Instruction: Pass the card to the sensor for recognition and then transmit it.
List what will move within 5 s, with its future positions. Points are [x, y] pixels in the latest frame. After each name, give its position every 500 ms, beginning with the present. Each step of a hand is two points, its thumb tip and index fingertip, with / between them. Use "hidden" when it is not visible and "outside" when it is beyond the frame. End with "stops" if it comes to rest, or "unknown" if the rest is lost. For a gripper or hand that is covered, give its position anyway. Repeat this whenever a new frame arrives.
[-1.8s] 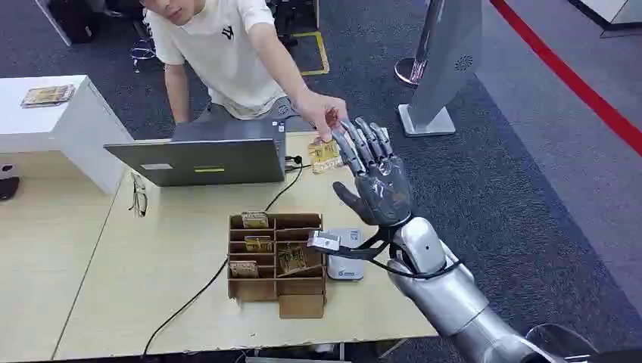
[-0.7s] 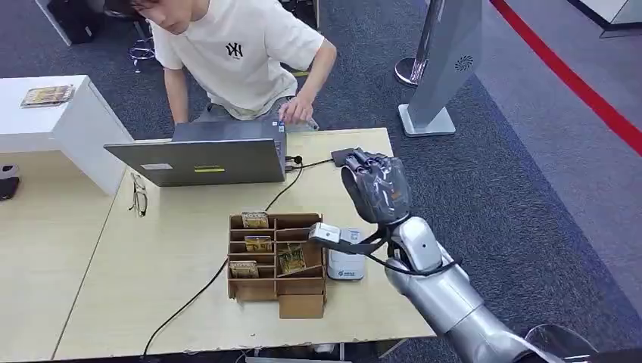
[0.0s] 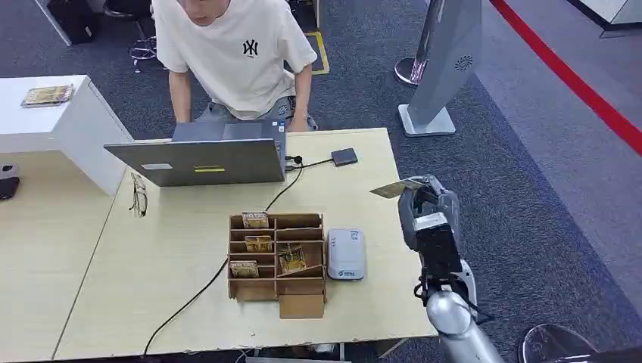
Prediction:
yellow printed card: [395, 188] [371, 233] [347, 263] [352, 252] [365, 238] [365, 239] [373, 236] [371, 249] [364, 265] [368, 269] [372, 272]
light gray card reader: [346, 254] [346, 254] [346, 254] [347, 254] [348, 257] [358, 272] [364, 280] stops
robot hand: [408, 190]/[406, 181] [382, 235]/[381, 223] [357, 263]/[357, 247] [362, 252]/[362, 236] [375, 239]/[375, 224] [374, 238]/[373, 224] [383, 236]/[383, 222] [381, 249]/[381, 234] [374, 265]/[374, 248] [377, 268]/[377, 252] [381, 269]/[380, 253]
human hand on the right: [289, 131]/[295, 137] outside outside [300, 127]/[308, 129] [317, 192]/[339, 190] [333, 242]/[363, 229] [305, 226]/[333, 225] [287, 203]/[311, 214] [288, 153]/[304, 160] [290, 126]/[300, 131] [293, 130]/[301, 135]

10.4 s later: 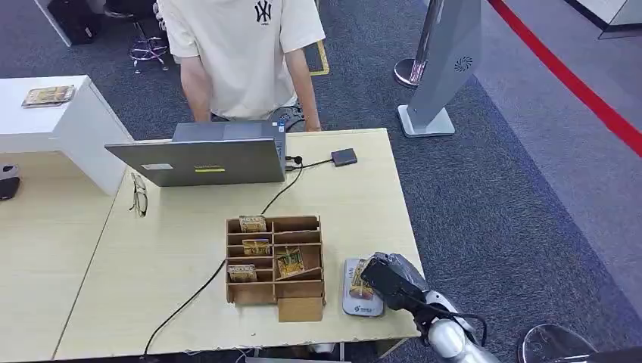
yellow printed card: [363, 280] [363, 280] [371, 270] [391, 246] [411, 222] [393, 187] [374, 153] [356, 118] hidden hidden hidden
robot hand: [370, 276]/[368, 262] [370, 276]/[368, 262] [380, 267]/[376, 254] [403, 244]/[397, 234] [426, 221]/[418, 214] [406, 189]/[401, 178] [386, 158]/[383, 143] [366, 126]/[365, 107] [355, 161]/[373, 122] [343, 196]/[381, 137] [326, 228]/[344, 192]
human hand on the right: outside outside outside outside [261, 120]/[265, 126] [288, 121]/[295, 121] [314, 122]/[324, 115] [341, 122]/[354, 109] [304, 120]/[313, 117] [268, 118]/[273, 124] outside

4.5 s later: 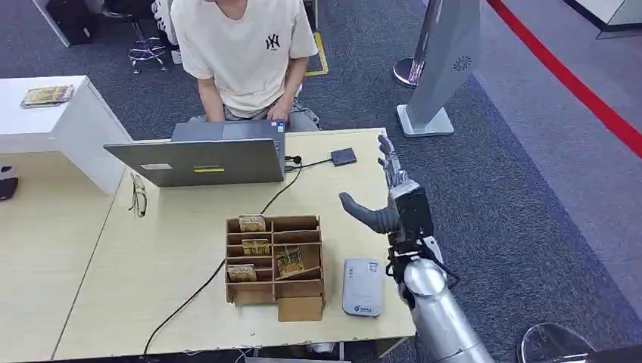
robot hand: [343, 196]/[381, 137] [326, 228]/[344, 192] [309, 260]/[307, 246] [311, 248]/[309, 233] [314, 239]/[310, 221] [314, 235]/[310, 216] [311, 237]/[307, 218] [307, 238]/[303, 218] [304, 239]/[300, 219] [305, 235]/[302, 227] [307, 233]/[304, 224]

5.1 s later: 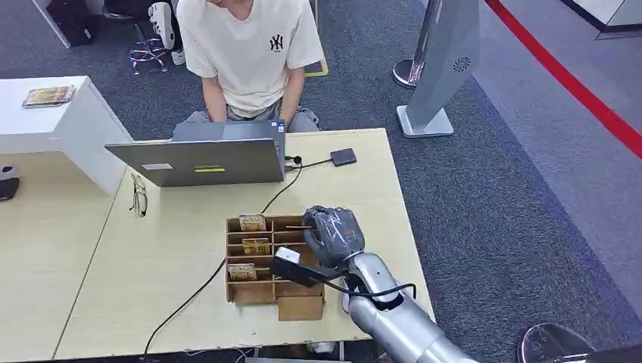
yellow printed card: [307, 227] [326, 208] [355, 205] [360, 201] [348, 174] [336, 139] [337, 121] [338, 124] [333, 121] [312, 116] [293, 117]
robot hand: [307, 231]/[305, 223] [343, 213]/[342, 205] [377, 211]/[376, 200] [381, 208]/[383, 196] [353, 178]/[352, 170] [337, 143]/[335, 133] [343, 129]/[341, 118] [344, 131]/[342, 120] [365, 157]/[369, 133] [406, 197]/[408, 149] [423, 200]/[410, 146]
human hand on the right: outside outside [278, 123]/[286, 131] [282, 124]/[290, 130] [291, 120]/[303, 126] [314, 118]/[329, 117] [334, 117]/[351, 111] [335, 120]/[352, 114] [332, 118]/[344, 113] [314, 113]/[321, 112] [297, 114]/[303, 113]

